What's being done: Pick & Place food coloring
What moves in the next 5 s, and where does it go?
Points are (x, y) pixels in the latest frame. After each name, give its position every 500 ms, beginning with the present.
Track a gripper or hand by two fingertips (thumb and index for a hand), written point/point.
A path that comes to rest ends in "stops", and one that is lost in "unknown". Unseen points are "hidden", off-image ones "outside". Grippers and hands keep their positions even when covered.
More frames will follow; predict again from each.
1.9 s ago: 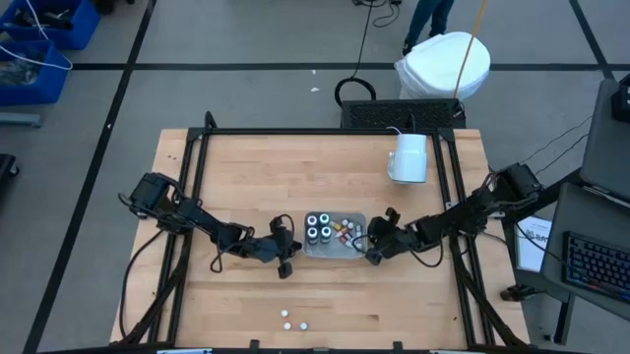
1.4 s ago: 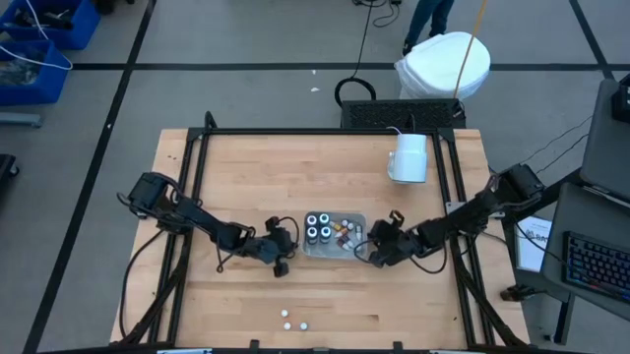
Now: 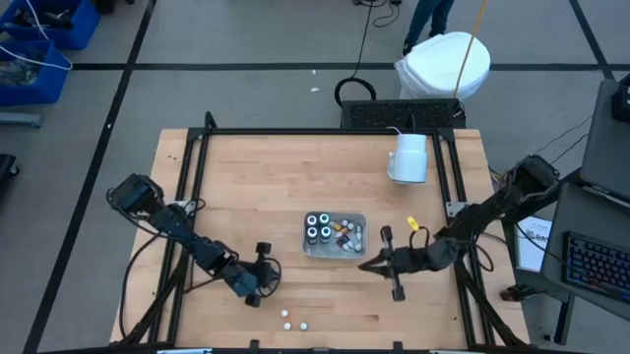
robot's left gripper: (282, 277)/(282, 279) (279, 282)/(279, 283) (280, 300)/(280, 302) (280, 308)/(277, 318) (281, 305)/(275, 325) (286, 301)/(280, 320) (290, 307)/(279, 328) (294, 307)/(283, 328) (297, 305)/(286, 326) (292, 317)/(277, 335) (294, 312)/(279, 330)
robot's right gripper: (357, 268)/(357, 268) (350, 265)/(350, 265) (352, 268)/(352, 268) (352, 270)/(352, 270) (355, 281)/(355, 281) stops

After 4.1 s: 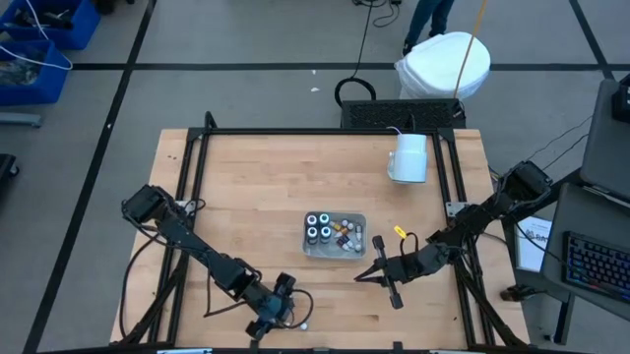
robot's left gripper: (296, 308)/(283, 329) (292, 318)/(276, 336) (293, 311)/(278, 328) (293, 310)/(283, 322) (292, 309)/(285, 317) (288, 313)/(285, 317) (294, 308)/(291, 312) (338, 275)/(336, 280) (349, 243)/(348, 247) (357, 233)/(355, 237) (359, 228)/(355, 231)

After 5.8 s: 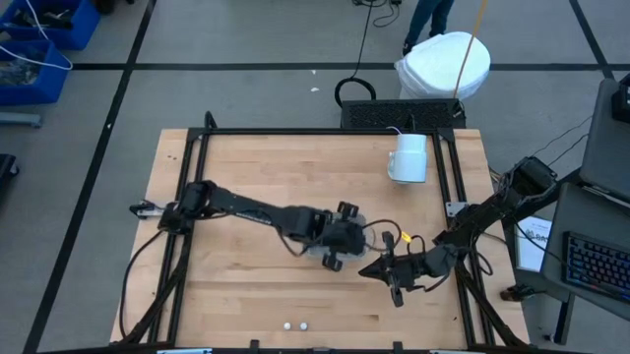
robot's left gripper: (357, 233)/(356, 237) (351, 242)/(352, 246) (350, 236)/(352, 240) (357, 241)/(358, 245) (351, 241)/(351, 245) (354, 240)/(354, 244) (353, 238)/(352, 242) (353, 238)/(352, 242) (356, 243)/(354, 246) (355, 244)/(354, 248) (357, 244)/(353, 253)

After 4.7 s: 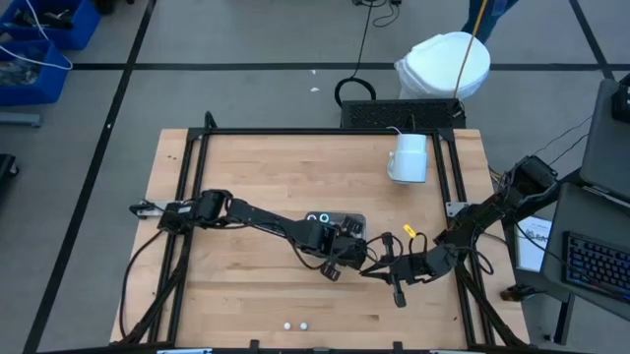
white trash can lid: (447, 61) (447, 61) (448, 55) (450, 49) (451, 43) (448, 58) stops
human hand: outside (507, 41)/(513, 48) (499, 43)/(501, 50) (491, 45)/(490, 52) (483, 47)/(478, 54) (528, 36)/(533, 42) outside outside outside outside outside
robot's left gripper: (355, 246)/(353, 251) (358, 238)/(353, 248) (264, 263)/(262, 269) (253, 329)/(253, 330) (267, 298)/(267, 299) (270, 298)/(270, 298) (272, 297)/(271, 300) (276, 291)/(275, 294) (275, 294)/(274, 297) stops
robot's right gripper: (359, 273)/(359, 273) (360, 276)/(360, 276) (367, 290)/(367, 290) (362, 286)/(362, 286) (321, 320)/(321, 320) (301, 338)/(298, 324) (307, 338)/(303, 323) (303, 331)/(300, 317) (302, 330)/(300, 320) (304, 323)/(303, 319) (329, 252)/(329, 248)

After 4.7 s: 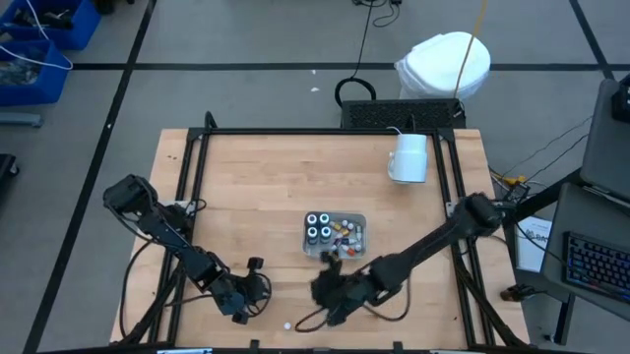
robot's left gripper: (272, 296)/(271, 299) (271, 296)/(270, 299) (271, 295)/(270, 298) (271, 295)/(270, 299) (272, 296)/(271, 299) (272, 296)/(271, 299) (272, 296)/(271, 299) (272, 296)/(271, 299) (272, 295)/(272, 298) (275, 294)/(274, 297) (287, 333)/(286, 334)
robot's right gripper: (310, 290)/(310, 286) (345, 228)/(346, 224) (349, 221)/(350, 218) (349, 228)/(351, 225) (353, 227)/(354, 224) (352, 228)/(353, 225) (350, 231)/(353, 225) (346, 229)/(348, 225) (378, 256)/(378, 256) (382, 247)/(382, 247) (386, 244)/(386, 243)

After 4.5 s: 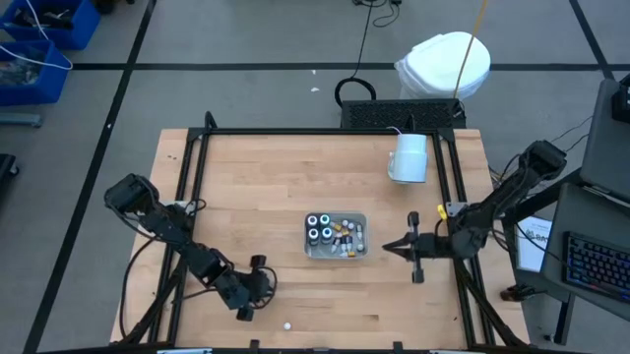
robot's left gripper: (275, 294)/(274, 297) (287, 333)/(286, 334) (293, 322)/(287, 341) (291, 321)/(286, 341) (286, 310)/(285, 328) (290, 311)/(286, 329) (289, 307)/(288, 325) (292, 303)/(287, 320) (293, 304)/(285, 318) (293, 304)/(283, 316) (300, 308)/(289, 320)

